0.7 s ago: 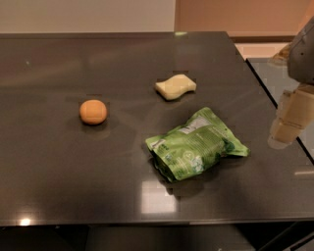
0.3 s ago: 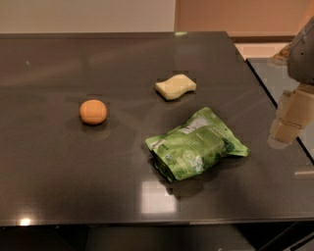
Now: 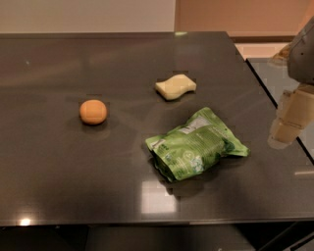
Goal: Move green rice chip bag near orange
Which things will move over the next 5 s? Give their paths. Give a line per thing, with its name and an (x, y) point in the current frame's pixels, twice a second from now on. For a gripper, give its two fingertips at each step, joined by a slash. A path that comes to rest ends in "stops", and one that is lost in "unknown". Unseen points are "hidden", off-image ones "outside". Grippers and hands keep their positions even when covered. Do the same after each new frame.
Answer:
green rice chip bag: (195, 146) (195, 146) (195, 146) (195, 146) (195, 146) (195, 146) (195, 145) (194, 144) (193, 144) (188, 138) (177, 124)
robot gripper: (277, 145)/(270, 63) (263, 140)/(257, 61) (247, 146)/(237, 71) (229, 158)/(214, 86) (212, 170)/(190, 101) (210, 173)/(186, 106) (206, 169)/(185, 113) (201, 161)/(185, 120) (195, 153)/(185, 127) (190, 148)/(181, 122) (178, 132)/(171, 108)

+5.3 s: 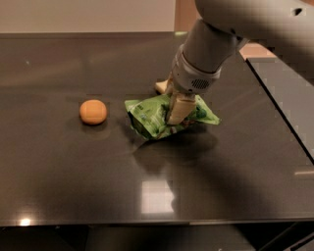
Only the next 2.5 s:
green rice chip bag: (170, 115) (162, 112) (156, 111) (153, 110) (150, 110) (149, 110)
robot gripper: (171, 123)/(166, 100) (163, 121)/(158, 97) (156, 119)/(152, 97) (153, 118)/(149, 96) (150, 117)/(146, 95) (148, 116)/(144, 95)

